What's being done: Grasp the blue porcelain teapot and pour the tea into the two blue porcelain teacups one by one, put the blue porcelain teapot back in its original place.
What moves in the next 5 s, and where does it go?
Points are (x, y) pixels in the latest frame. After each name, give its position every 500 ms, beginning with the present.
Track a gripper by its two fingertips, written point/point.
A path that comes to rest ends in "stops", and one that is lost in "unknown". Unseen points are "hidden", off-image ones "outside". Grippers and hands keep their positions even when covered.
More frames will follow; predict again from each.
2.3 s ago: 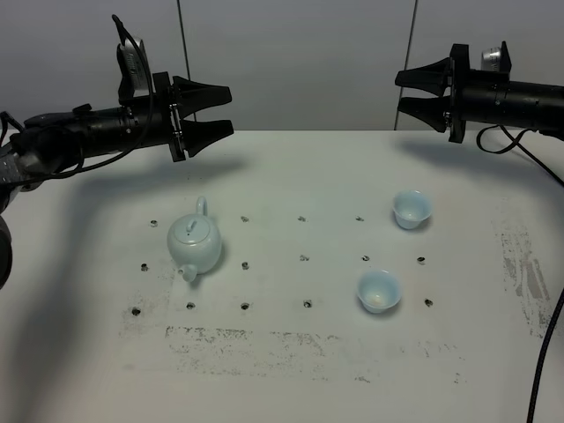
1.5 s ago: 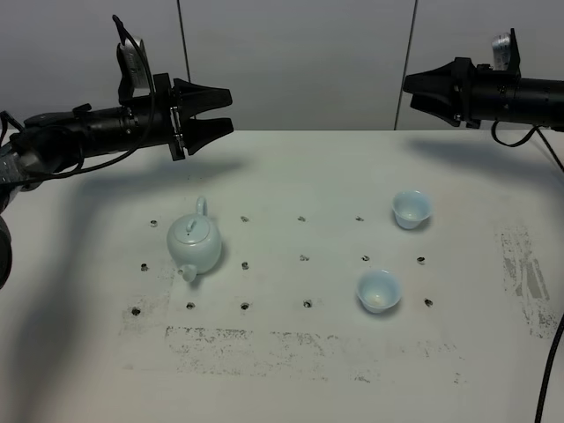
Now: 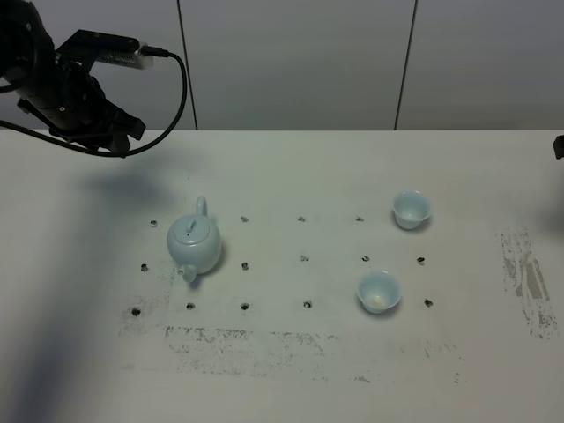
left gripper: (115, 148)/(124, 154) (109, 150)/(120, 155) (116, 151)/(130, 156) (168, 152)/(183, 157) (188, 153)/(203, 158) (190, 154)/(204, 159) (190, 155)/(204, 161) (198, 160)/(212, 166) (211, 183)/(224, 188) (217, 202)/(230, 208) (205, 204)/(219, 210)

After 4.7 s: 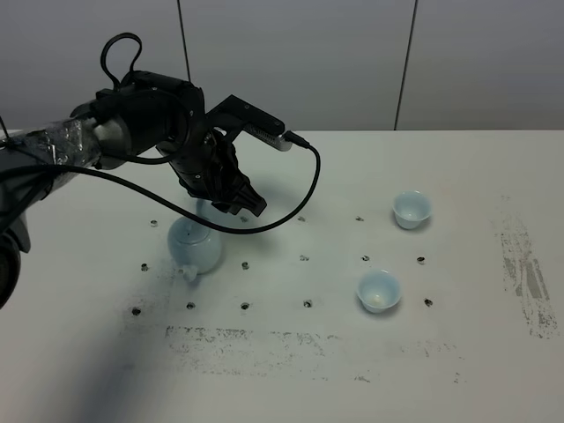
left gripper: (218, 206)/(232, 212) (198, 203)/(212, 209) (181, 189)/(195, 194) (178, 192)/(191, 197) (166, 209)/(179, 214) (152, 204)/(165, 209) (147, 215)/(160, 222) (142, 225)/(154, 234) (137, 236)/(149, 246) (118, 236)/(133, 246) (116, 241)/(134, 252)

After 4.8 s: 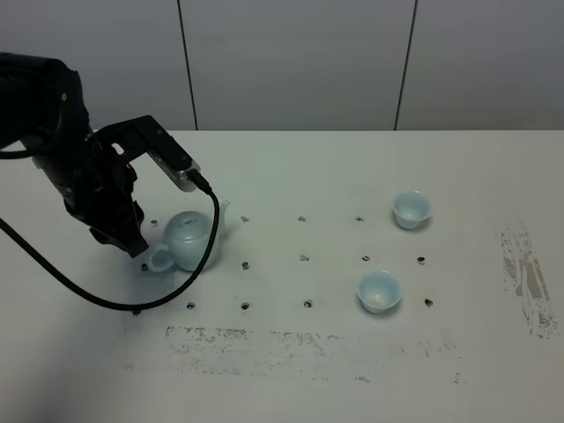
pale blue porcelain teapot: (189, 241) (189, 241) (189, 241) (191, 241) (192, 239) (193, 235) (218, 219) (294, 176) (349, 150) (362, 157) (362, 160)
left gripper: (106, 235)/(123, 246) (132, 249)/(150, 261) (145, 256)/(164, 268) (151, 259)/(162, 266) (154, 258)/(162, 263) (155, 254)/(163, 260) (181, 236)/(188, 242) (258, 187)/(263, 193) (314, 154)/(318, 160) (325, 154)/(327, 161) (325, 154)/(326, 161)

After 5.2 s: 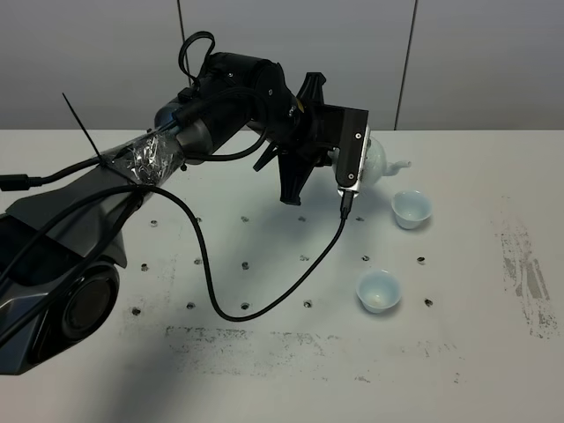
pale blue porcelain teapot: (361, 160) (352, 156) (363, 161) (369, 161) (374, 161) (377, 162) (381, 160) (380, 156) stops
left gripper: (325, 153)/(325, 160) (318, 143)/(316, 151) (333, 142)/(330, 149) (341, 140)/(337, 146) (350, 137)/(345, 143) (355, 137)/(350, 142) (361, 135)/(355, 140) (361, 130)/(355, 135) stops

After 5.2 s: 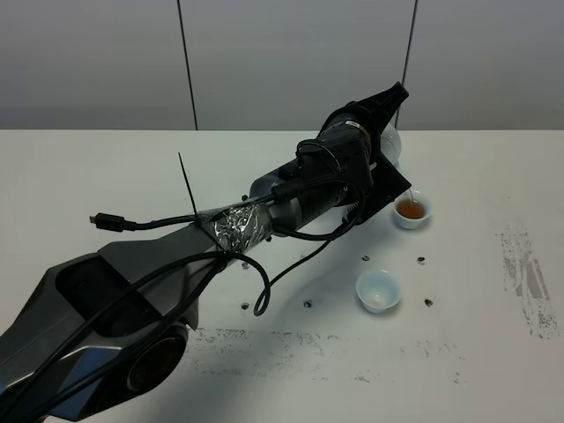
pale blue porcelain teapot: (376, 155) (373, 160) (367, 164) (362, 153) (348, 182) (350, 210) (339, 211) (330, 218) (333, 228) (341, 233) (348, 231)
left gripper: (360, 129)/(354, 133) (352, 134)/(346, 140) (339, 145)/(335, 151) (325, 150)/(327, 157) (315, 187)/(318, 194) (316, 217)/(321, 224) (304, 212)/(306, 219) (294, 207)/(293, 215) (303, 207)/(299, 214) (317, 206)/(311, 211) (331, 200)/(324, 204)

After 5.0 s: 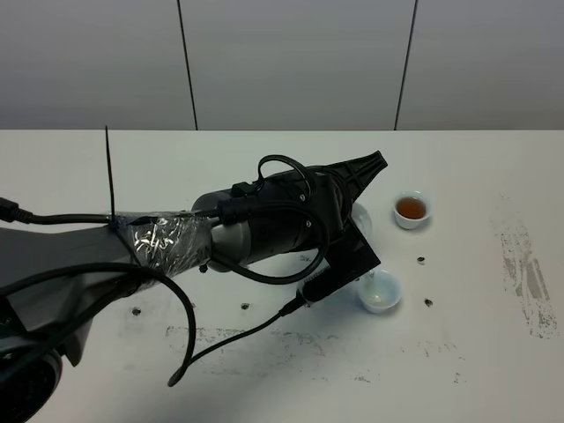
pale blue porcelain teapot: (348, 231) (357, 229) (356, 224) (362, 225) (365, 224) (366, 227) (368, 229) (371, 230) (374, 231) (352, 229) (337, 228)
left gripper: (331, 200)/(324, 204) (345, 197)/(338, 200) (348, 192)/(340, 195) (354, 192)/(346, 196) (359, 192)/(351, 194) (361, 195)/(353, 197) (363, 196)/(355, 199) (365, 197)/(357, 200) (366, 197)/(358, 201) (329, 205)/(324, 210) (304, 210)/(300, 217)

